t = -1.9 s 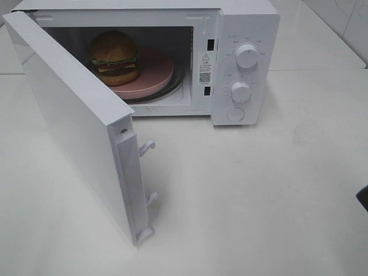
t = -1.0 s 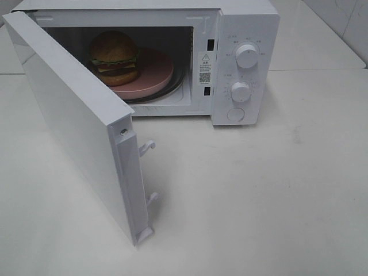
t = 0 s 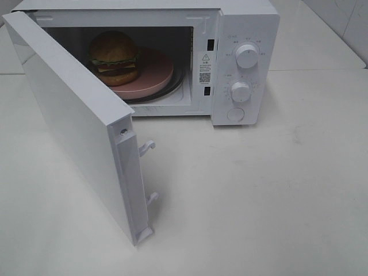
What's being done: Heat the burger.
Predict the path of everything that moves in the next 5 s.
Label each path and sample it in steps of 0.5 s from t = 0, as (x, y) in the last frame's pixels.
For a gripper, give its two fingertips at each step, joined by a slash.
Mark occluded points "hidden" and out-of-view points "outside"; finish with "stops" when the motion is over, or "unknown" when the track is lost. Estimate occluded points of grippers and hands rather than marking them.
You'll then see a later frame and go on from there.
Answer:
white microwave door: (82, 120) (82, 120) (82, 120) (82, 120) (82, 120) (82, 120) (82, 120) (82, 120) (88, 116) (94, 113) (109, 97)
left gripper: outside outside outside outside outside outside outside outside outside (59, 87)/(62, 89) (87, 82)/(90, 84)

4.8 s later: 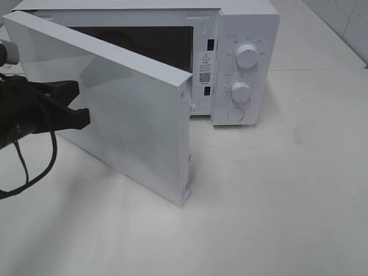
white microwave door: (107, 102) (113, 89) (119, 76) (119, 74) (119, 71) stops
left gripper: (75, 86)/(78, 88) (105, 76)/(109, 78) (136, 67)/(140, 68) (150, 57)/(155, 58) (169, 58)/(174, 59) (184, 61)/(188, 62) (183, 87)/(187, 87) (175, 130)/(180, 129) (167, 172)/(172, 171) (60, 129)/(65, 127) outside

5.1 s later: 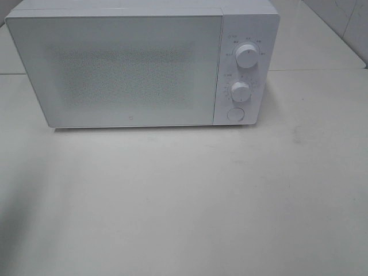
right gripper: outside outside outside outside outside outside outside outside outside (335, 65)/(358, 52) (322, 78)/(354, 75)

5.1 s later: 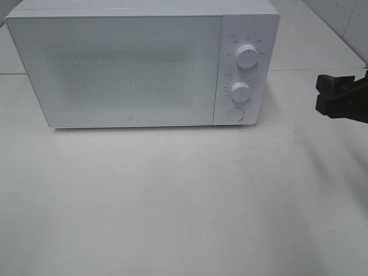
right gripper: (319, 82)/(354, 81) (285, 96)/(331, 94) (258, 111)/(305, 109) (245, 104)/(289, 103) (232, 98)/(273, 96) (223, 94)/(263, 93) (220, 94)/(259, 93) (220, 92)/(258, 92) (227, 92)/(252, 92) (229, 92)/(251, 92) (231, 87)/(249, 96)

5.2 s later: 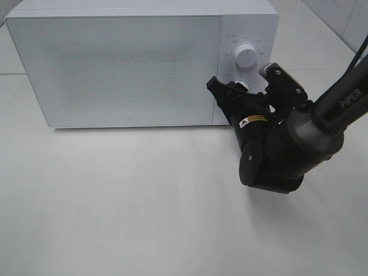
right gripper: (232, 85)/(248, 98) (237, 82)/(242, 102) (238, 81)/(237, 102) (238, 81)/(237, 102) (239, 79)/(239, 104) (236, 76)/(242, 113) (221, 96)/(250, 124) (232, 116)/(259, 129) (252, 132)/(281, 135) (294, 133)/(342, 141) outside

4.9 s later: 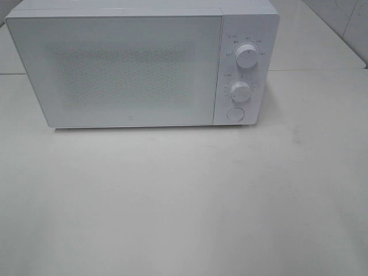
right gripper: outside outside outside outside outside outside (339, 72)/(363, 57) (329, 95)/(347, 92) (286, 112)/(330, 109) (253, 130)/(298, 128) (244, 133)/(289, 132)

